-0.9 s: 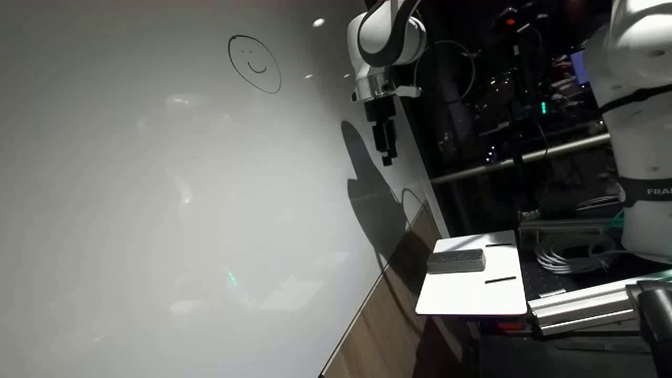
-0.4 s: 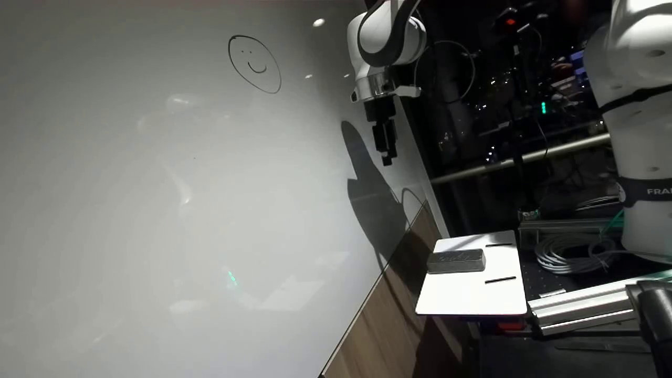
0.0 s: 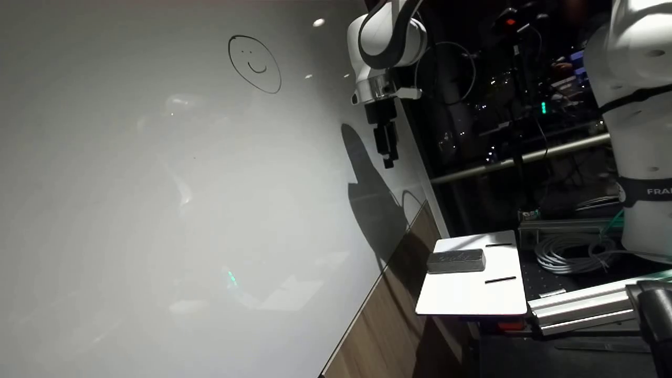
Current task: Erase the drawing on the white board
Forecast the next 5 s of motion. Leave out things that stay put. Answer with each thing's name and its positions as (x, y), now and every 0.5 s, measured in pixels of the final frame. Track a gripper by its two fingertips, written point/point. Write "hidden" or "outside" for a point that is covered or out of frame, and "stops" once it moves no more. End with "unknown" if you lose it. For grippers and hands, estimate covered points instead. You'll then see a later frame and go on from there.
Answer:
dark gray whiteboard eraser: (456, 261) (456, 261) (456, 261) (456, 261) (456, 261) (456, 261) (456, 261) (456, 262) (455, 263) (454, 263) (415, 254)
gripper: (395, 159)/(390, 167) (407, 172)/(402, 182) (419, 196)/(417, 210) (432, 220)/(429, 238) (428, 235)/(426, 254) (432, 236)/(431, 256) (439, 241)/(439, 262) (443, 249)/(443, 270) (444, 254)/(443, 271) (442, 257)/(442, 270) (404, 248)/(402, 260)

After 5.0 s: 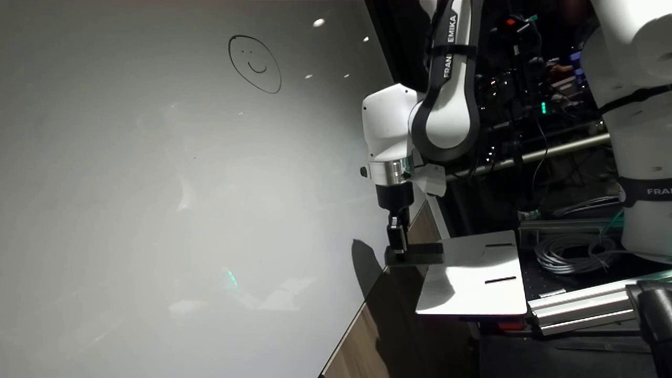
dark gray whiteboard eraser: (415, 254) (359, 200) (320, 162) (318, 130) (318, 104) (317, 79) (308, 89) (299, 107) (293, 108) (285, 96) (278, 80)
gripper: (404, 248)/(402, 260) (350, 193)/(345, 201) (315, 155)/(307, 160) (313, 126)/(305, 130) (319, 95)/(311, 97) (314, 72)/(306, 73) (303, 77)/(293, 78) (298, 102)/(287, 106) (286, 95)/(276, 99) (284, 90)/(273, 94) (280, 76)/(268, 80)

